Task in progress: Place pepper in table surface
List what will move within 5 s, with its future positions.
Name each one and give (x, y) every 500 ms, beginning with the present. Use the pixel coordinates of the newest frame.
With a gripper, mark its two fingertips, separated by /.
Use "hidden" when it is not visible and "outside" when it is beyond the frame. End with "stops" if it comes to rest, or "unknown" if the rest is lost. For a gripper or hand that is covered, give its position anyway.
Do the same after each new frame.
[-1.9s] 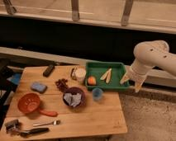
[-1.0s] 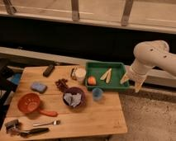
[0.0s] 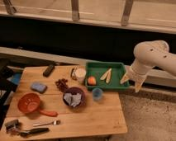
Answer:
robot's right gripper: (123, 82)/(140, 91) (122, 80)/(139, 89) (104, 75)/(121, 81) (82, 77)/(100, 80) (80, 78)/(98, 80) (69, 77)/(87, 75) (47, 81)/(64, 75) (46, 81)/(63, 75) (44, 89)/(61, 83) (42, 94)/(58, 89) (42, 94)/(58, 89)

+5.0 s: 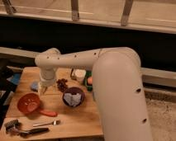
red chili pepper: (49, 113) (49, 113) (49, 113) (49, 113) (49, 113) (49, 113) (48, 115) (46, 117) (47, 115) (51, 111) (57, 103)
robot's right gripper: (42, 94)/(58, 89) (39, 101)/(55, 95) (37, 108)/(53, 100) (37, 108)/(53, 100) (37, 111)/(53, 103) (40, 115)/(55, 107) (41, 118)/(55, 110) (46, 115)/(49, 114) (46, 114)/(47, 113) (50, 108)/(51, 107) (58, 101)/(59, 101)

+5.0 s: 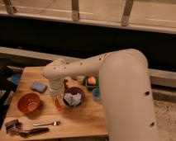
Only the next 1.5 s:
red chili pepper: (57, 103) (60, 100) (57, 102) (54, 106)
robot's right gripper: (58, 101)/(59, 101) (60, 98)/(61, 97) (58, 99)/(59, 99) (52, 103)/(58, 101)

